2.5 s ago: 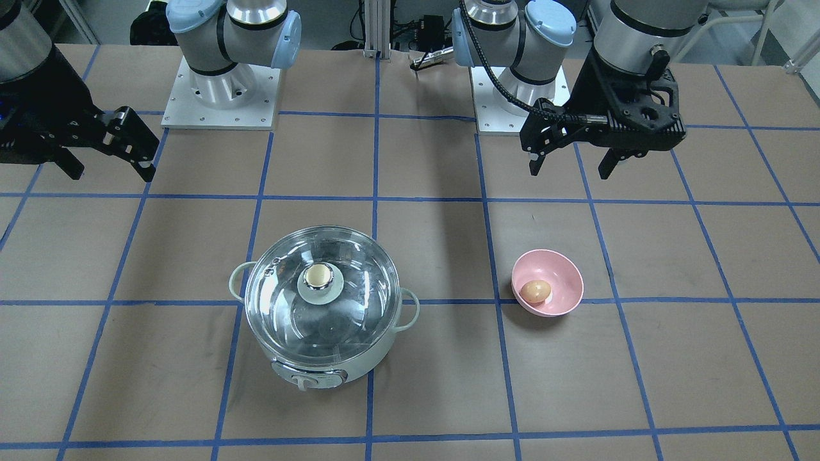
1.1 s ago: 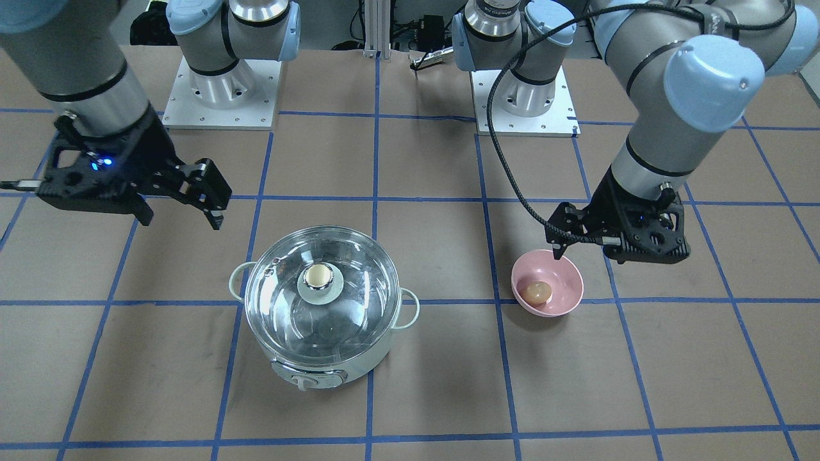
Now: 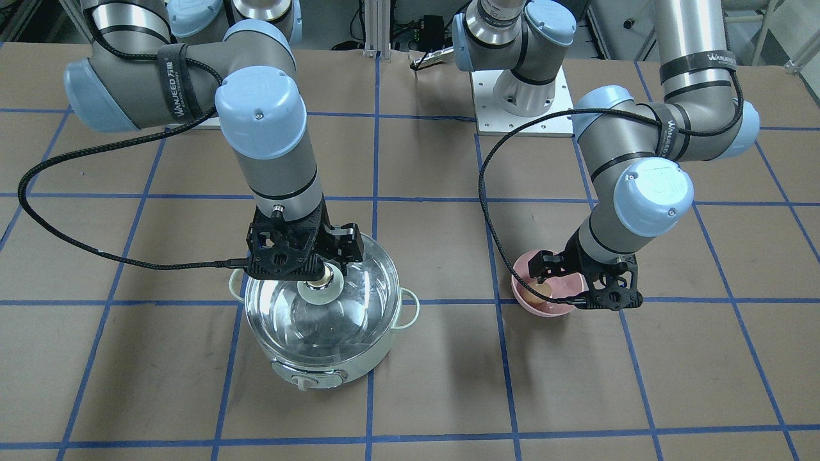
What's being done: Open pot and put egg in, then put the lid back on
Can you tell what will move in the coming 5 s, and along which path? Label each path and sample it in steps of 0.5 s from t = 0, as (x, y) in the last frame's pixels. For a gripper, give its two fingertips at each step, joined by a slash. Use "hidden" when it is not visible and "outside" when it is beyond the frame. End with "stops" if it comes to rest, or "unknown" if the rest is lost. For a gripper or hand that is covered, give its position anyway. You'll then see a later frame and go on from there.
glass pot lid: (320, 293) (320, 293) (320, 293) (320, 293) (319, 293) (305, 277) (275, 242) (233, 218) (185, 198) (159, 187) (160, 187)
robot's left gripper: (590, 277)/(541, 280) (581, 267)/(535, 270) (575, 267)/(531, 269) (574, 269)/(530, 271) (573, 271)/(529, 270) (575, 288)/(530, 288) (570, 287)/(526, 287) (568, 286)/(525, 285) (566, 288)/(524, 288) stops
robot's right gripper: (346, 271)/(290, 271) (341, 278)/(286, 276) (340, 280)/(290, 278) (342, 285)/(293, 282) (340, 285)/(297, 284) (335, 283)/(305, 282) (303, 236)/(270, 235) (209, 199)/(174, 198) (171, 183)/(135, 180) (170, 174)/(134, 172) (171, 173)/(135, 171)

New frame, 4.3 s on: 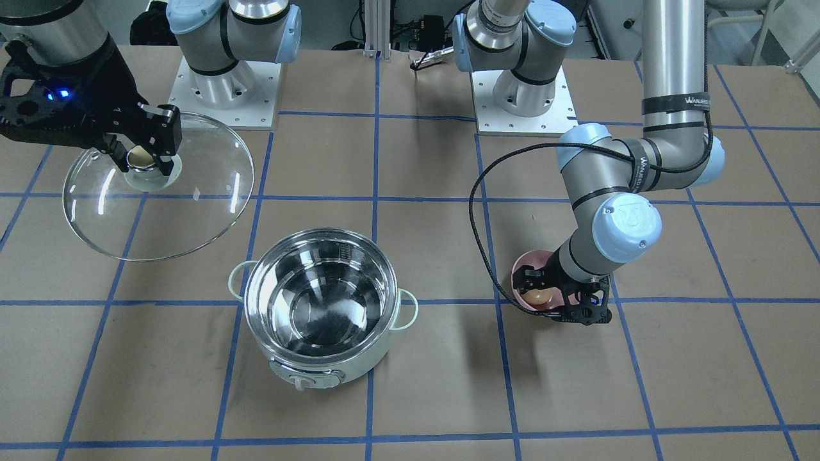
glass pot lid: (159, 187) (160, 187) (161, 187) (161, 186) (160, 184) (158, 181) (157, 181) (157, 181) (154, 180) (141, 180) (128, 179)
brown egg: (538, 296) (540, 297) (542, 298) (544, 298) (546, 299) (548, 300) (523, 292) (489, 281) (449, 274) (388, 278) (328, 283)
robot's left gripper: (564, 289)/(523, 289) (563, 292)/(522, 290) (562, 296)/(524, 293) (556, 297)/(527, 295) (556, 297)/(527, 295) (558, 298)/(529, 296) (569, 296)/(539, 294) (561, 284)/(527, 284) (465, 271)/(427, 271) (367, 280)/(330, 278) (347, 274)/(306, 272)
robot's right gripper: (170, 175)/(133, 172) (170, 173)/(134, 171) (172, 173)/(135, 171) (171, 173)/(134, 172) (170, 171)/(133, 171) (170, 168)/(133, 168) (169, 166)/(132, 167) (169, 167)/(132, 168) (169, 168)/(132, 169) (168, 168)/(131, 169) (146, 166)/(107, 167)

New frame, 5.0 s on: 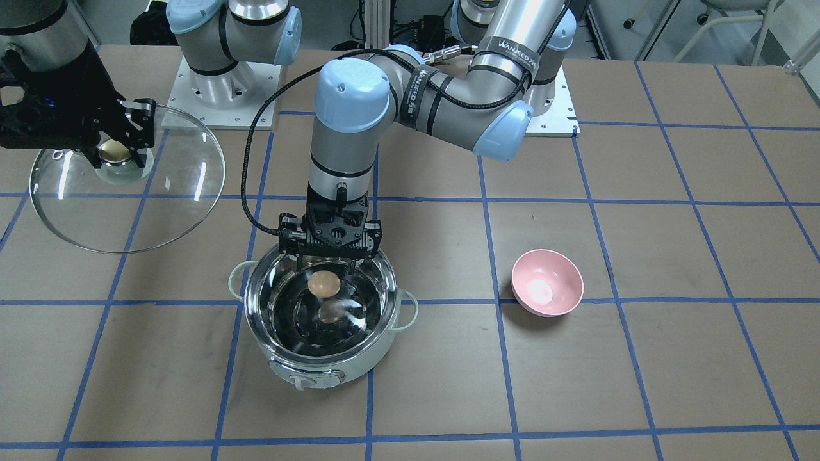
glass pot lid: (127, 179) (154, 195) (182, 210) (210, 225) (248, 245) (286, 266) (324, 286) stops
brown egg: (324, 283) (312, 288) (300, 292) (287, 297) stops
robot's left gripper: (347, 272)/(305, 271) (412, 214)/(351, 211) (539, 199)/(477, 197) (602, 185)/(540, 184) (607, 170)/(547, 172) (584, 160)/(525, 162) (570, 162)/(510, 163) (573, 166)/(511, 166) (574, 167)/(512, 167) (578, 160)/(516, 160) (579, 155)/(517, 155)
robot's right gripper: (143, 166)/(105, 167) (121, 165)/(82, 166) (142, 179)/(103, 181) (221, 204)/(184, 208) (299, 237)/(265, 244) (325, 259)/(293, 267) (340, 268)/(310, 278) (333, 266)/(304, 276) (334, 269)/(305, 278) (336, 272)/(307, 282) (340, 277)/(311, 287)

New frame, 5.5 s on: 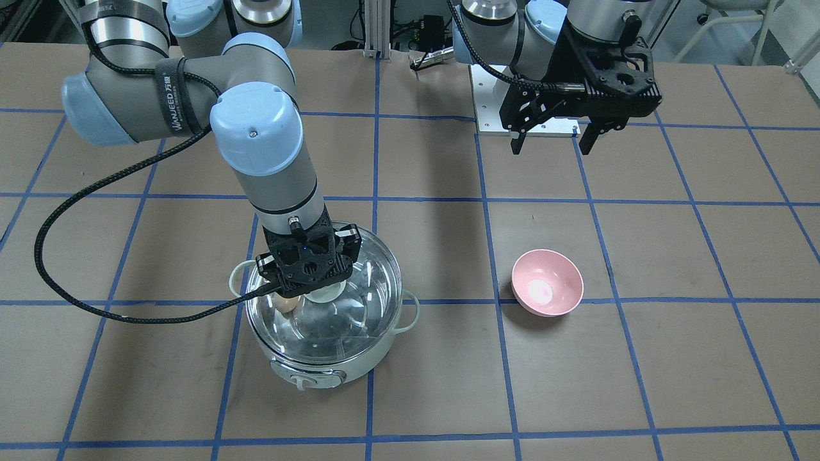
robot's left gripper: (579, 153)/(517, 153) (580, 152)/(517, 152) (580, 155)/(518, 156) (580, 157)/(518, 157) (585, 158)/(523, 159) (587, 159)/(525, 160) (583, 168)/(522, 169) (584, 168)/(522, 169) (585, 164)/(523, 165) stops
robot's right gripper: (341, 279)/(311, 289) (340, 278)/(310, 288) (341, 280)/(311, 291) (338, 279)/(309, 290) (339, 280)/(310, 291) (338, 279)/(309, 290) (337, 277)/(307, 288) (338, 258)/(282, 279) (259, 217)/(194, 229) (200, 187)/(131, 190) (192, 183)/(122, 186)

